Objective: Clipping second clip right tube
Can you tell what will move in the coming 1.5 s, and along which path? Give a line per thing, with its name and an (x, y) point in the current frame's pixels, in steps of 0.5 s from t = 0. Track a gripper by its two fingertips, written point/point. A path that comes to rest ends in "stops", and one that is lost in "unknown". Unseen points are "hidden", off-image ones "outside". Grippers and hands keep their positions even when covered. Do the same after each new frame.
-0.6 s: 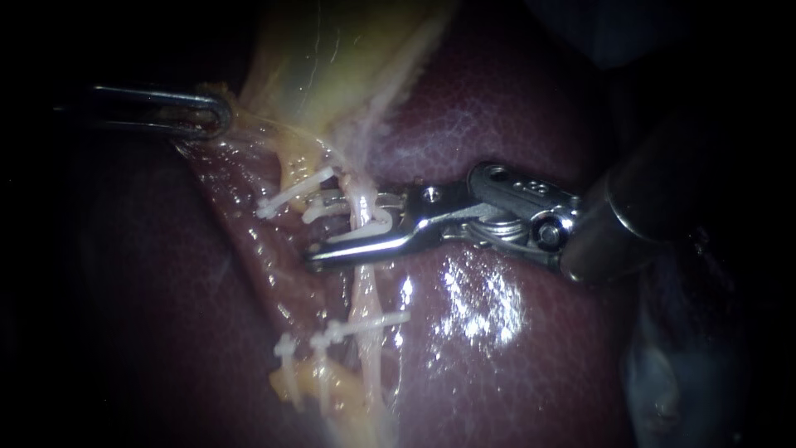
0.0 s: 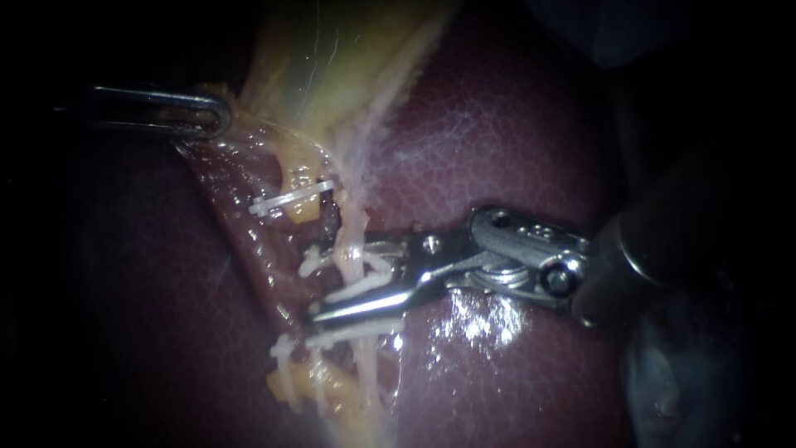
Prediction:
white surgical clip: (347, 276) (353, 298) (356, 310) (356, 312)
right gripper: (307, 320)/(306, 255) (307, 328)/(309, 286) (305, 332)/(307, 304) (302, 332)/(303, 310)

